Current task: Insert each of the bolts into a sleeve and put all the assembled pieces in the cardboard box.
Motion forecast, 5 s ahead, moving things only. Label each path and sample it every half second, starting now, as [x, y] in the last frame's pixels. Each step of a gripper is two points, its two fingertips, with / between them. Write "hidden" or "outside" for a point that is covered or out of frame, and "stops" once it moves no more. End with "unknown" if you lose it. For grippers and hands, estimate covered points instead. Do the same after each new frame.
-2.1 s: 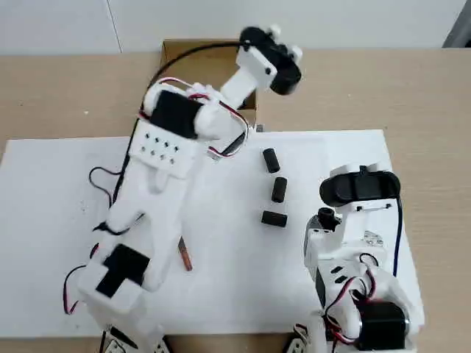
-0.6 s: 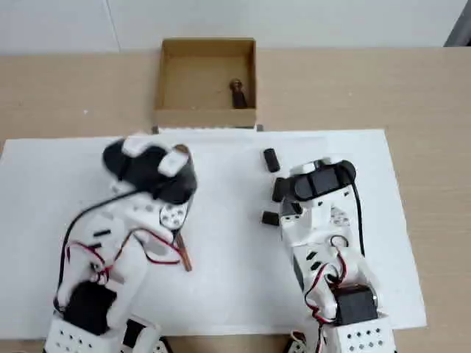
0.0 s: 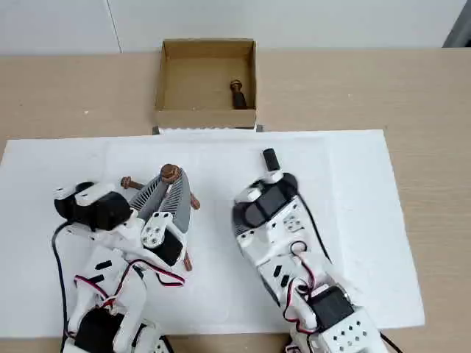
copper bolt: [183, 189] [188, 191] [197, 195] [199, 197] [209, 204] [218, 215] [224, 223] [228, 219] [249, 208] [264, 167] [249, 79]
black sleeve: [242, 215] [219, 229] [213, 226] hidden hidden hidden hidden hidden hidden [266, 180] [252, 98]
left gripper: [163, 174]/[182, 170] [166, 176]/[185, 171] [176, 181]/[195, 175] [178, 182]/[198, 177] [188, 191]/[207, 186] [198, 201]/[217, 200] [201, 201]/[223, 210] [186, 189]/[202, 201] [167, 186]/[174, 188] [154, 191]/[161, 193] [155, 191]/[163, 193]
right gripper: [234, 214]/[251, 206] [210, 228]/[226, 218] [206, 231]/[223, 219] [208, 232]/[224, 220] [208, 232]/[224, 220] [210, 233]/[226, 220] [213, 234]/[229, 221] [217, 229]/[233, 217] [238, 216]/[257, 208] [254, 178]/[273, 174] [244, 103]/[261, 97]

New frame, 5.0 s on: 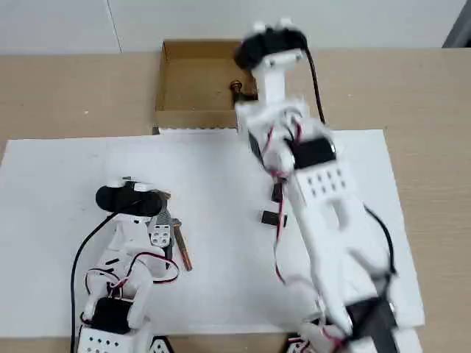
copper bolt: [249, 79] [227, 59] hidden hidden hidden [235, 79] stops
black sleeve: [252, 98] [227, 67] [220, 69] hidden hidden [233, 91] stops
right gripper: [244, 103]/[261, 97] [221, 75]/[236, 69] [215, 76]/[232, 71] [218, 82]/[239, 76] [231, 98]/[252, 92] [253, 117]/[273, 113] [261, 147]/[283, 142] [262, 161]/[283, 157] [264, 163]/[281, 158] [266, 160]/[281, 156] [274, 153]/[290, 149]

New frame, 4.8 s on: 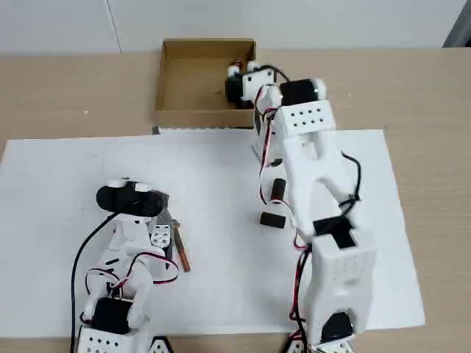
black sleeve: [274, 154] hidden [322, 179] [301, 200] [276, 216] [263, 215] [263, 215] [263, 214] stops
left gripper: [159, 192]/[166, 194] [162, 195]/[169, 196] [162, 195]/[169, 196] [158, 190]/[165, 192] [148, 182]/[154, 181] [142, 183]/[148, 183] [144, 183]/[153, 184] [141, 192]/[156, 197] [132, 195]/[146, 206] [134, 198]/[146, 212] [136, 201]/[146, 217]
right gripper: [266, 156]/[282, 152] [286, 149]/[303, 145] [310, 184]/[332, 184] [290, 205]/[310, 201] [266, 219]/[285, 213] [255, 218]/[273, 211] stops

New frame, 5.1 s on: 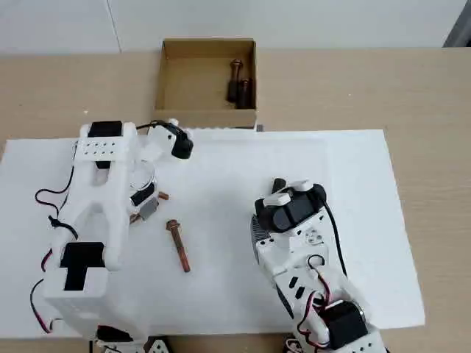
black sleeve: [263, 210] [263, 210] [263, 210] [263, 210] [263, 210] [259, 210] [248, 211] [238, 211] [228, 215] [220, 223] [216, 226]
copper bolt: [138, 215] [138, 215] [138, 215] [141, 205] [149, 181] [153, 171] [155, 182] [156, 193] [167, 199] [186, 201] [198, 206]
left gripper: [136, 201]/[146, 218] [139, 203]/[148, 214] [142, 206]/[148, 215] [143, 195]/[150, 203] [144, 166]/[155, 171] [144, 155]/[158, 156] [141, 168]/[156, 167] [138, 182]/[155, 177] [147, 189]/[166, 183] [165, 192]/[185, 185] [176, 195]/[196, 189]
right gripper: [254, 216]/[273, 210] [254, 216]/[273, 210] [254, 216]/[273, 210] [254, 216]/[273, 210] [254, 216]/[273, 210] [250, 216]/[269, 209] [239, 216]/[258, 209] [228, 216]/[247, 208] [218, 220]/[237, 211] [208, 227]/[228, 216] [205, 231]/[224, 218]

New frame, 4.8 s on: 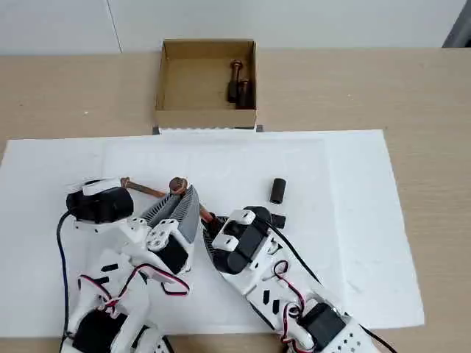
black sleeve: [216, 226] [215, 227] hidden hidden [266, 214] [273, 194] [261, 129] [240, 95] [227, 74] hidden hidden
copper bolt: [194, 202] [204, 212] [217, 230] [244, 220] [267, 210] [274, 185] [264, 124] hidden hidden [216, 113] [216, 113]
left gripper: [171, 193]/[192, 185] [183, 199]/[202, 195] [191, 202]/[226, 207] [169, 201]/[190, 204] [153, 201]/[161, 202] [155, 204]/[163, 206] [154, 206]/[162, 207] [150, 211]/[158, 213] [148, 214]/[155, 216] stops
right gripper: [205, 230]/[224, 218] [205, 232]/[224, 219] [207, 235]/[224, 221] [233, 224]/[252, 215] [257, 215]/[276, 208] [263, 196]/[282, 190] [250, 137]/[271, 131] [231, 102]/[249, 96] [219, 92]/[234, 86] [216, 102]/[235, 95] [222, 111]/[244, 103]

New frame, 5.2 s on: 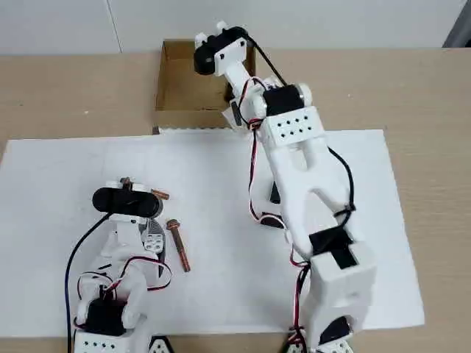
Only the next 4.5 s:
black sleeve: [273, 220] [273, 220] [273, 220] hidden hidden hidden hidden hidden hidden [343, 217]
left gripper: [147, 214]/[155, 216] [147, 214]/[155, 216] [147, 214]/[155, 216] [147, 214]/[155, 216] [147, 214]/[155, 216] [147, 214]/[155, 216] [147, 214]/[155, 216] [150, 212]/[157, 214] [159, 204]/[167, 206] [155, 201]/[163, 202]
right gripper: [227, 117]/[249, 109] [242, 168]/[263, 158] [252, 204]/[271, 192] [263, 233]/[277, 217] [269, 230]/[278, 210] [270, 228]/[276, 213] [270, 225]/[275, 210] [273, 217]/[282, 204] [300, 227]/[316, 221] [333, 220]/[352, 221]

